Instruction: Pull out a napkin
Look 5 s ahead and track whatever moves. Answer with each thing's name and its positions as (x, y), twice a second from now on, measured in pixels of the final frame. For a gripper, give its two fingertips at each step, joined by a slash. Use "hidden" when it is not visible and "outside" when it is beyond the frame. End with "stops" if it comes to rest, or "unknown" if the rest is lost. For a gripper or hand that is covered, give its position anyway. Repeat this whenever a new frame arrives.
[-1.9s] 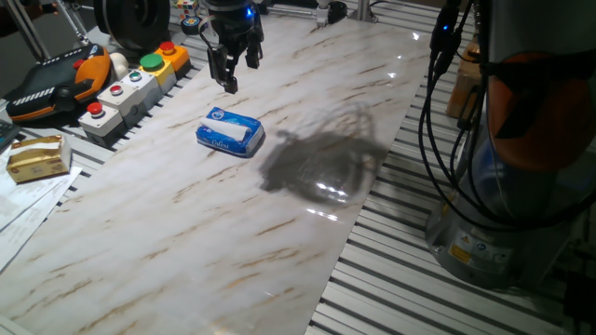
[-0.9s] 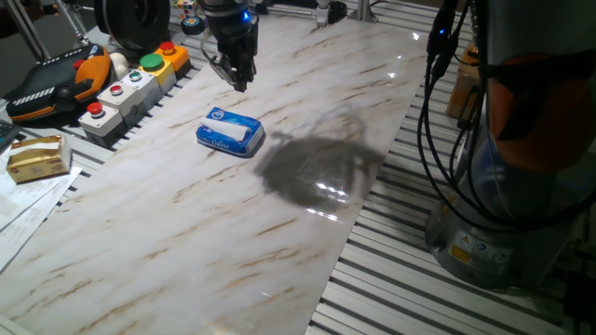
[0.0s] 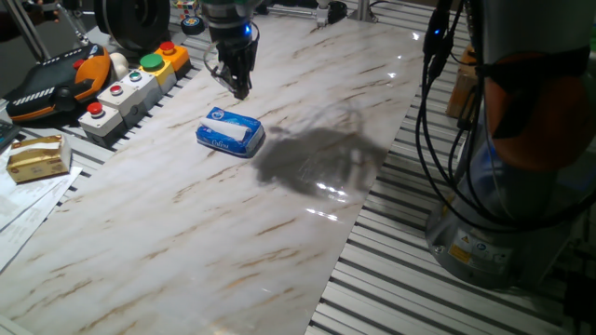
gripper: (242, 92)/(242, 92) (239, 99)/(239, 99) (229, 99)/(229, 99) (227, 104)/(227, 104) (228, 104)/(228, 104) (228, 104)/(228, 104) (229, 103)/(229, 103) (223, 108)/(223, 108) (218, 115)/(221, 111) (216, 119)/(222, 112) (216, 122)/(224, 113)

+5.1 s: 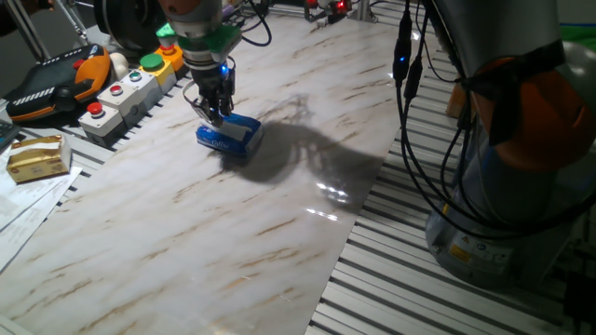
white paper napkin: (224, 129) (224, 129) (224, 129) (224, 129) (224, 129) (224, 129) (226, 127) (227, 125) (227, 122) (226, 119) (225, 117)
gripper: (217, 122)/(224, 113) (219, 126)/(227, 116) (218, 127)/(226, 118) (218, 129)/(226, 119) (218, 130)/(226, 120) (218, 130)/(226, 121) (220, 127)/(224, 123) (222, 122)/(222, 122) (223, 117)/(223, 117) (223, 111)/(223, 111) (222, 105)/(222, 105)

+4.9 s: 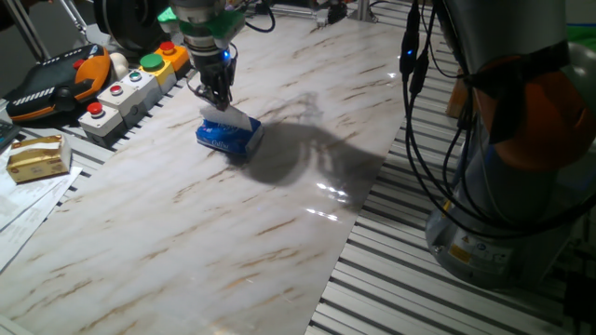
gripper: (222, 104)/(222, 104) (221, 101)/(221, 101) (221, 99)/(221, 99) (220, 97)/(220, 97) (220, 94)/(220, 94) (219, 93)/(219, 93) (220, 91)/(220, 91) (219, 90)/(219, 90) (219, 91)/(219, 91) (217, 88)/(217, 88) (215, 83)/(215, 83)

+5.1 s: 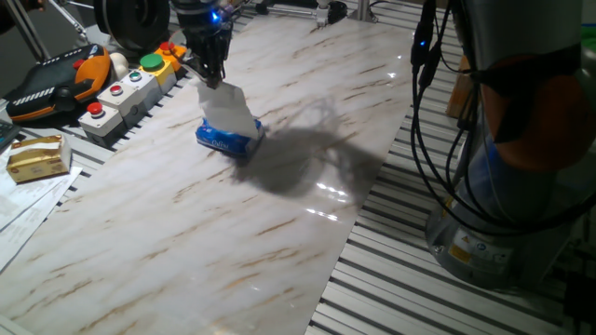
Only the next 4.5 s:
white paper napkin: (226, 110) (226, 117) (223, 127) (218, 139) (211, 157) (210, 168) (211, 181) stops
gripper: (215, 83)/(215, 83) (211, 93)/(211, 93) (210, 101)/(210, 101) (209, 108)/(209, 108) (208, 119)/(212, 115) (205, 120)/(215, 111) (215, 94)/(219, 90) (227, 76)/(227, 76) (231, 73)/(231, 73) (232, 71)/(232, 71)

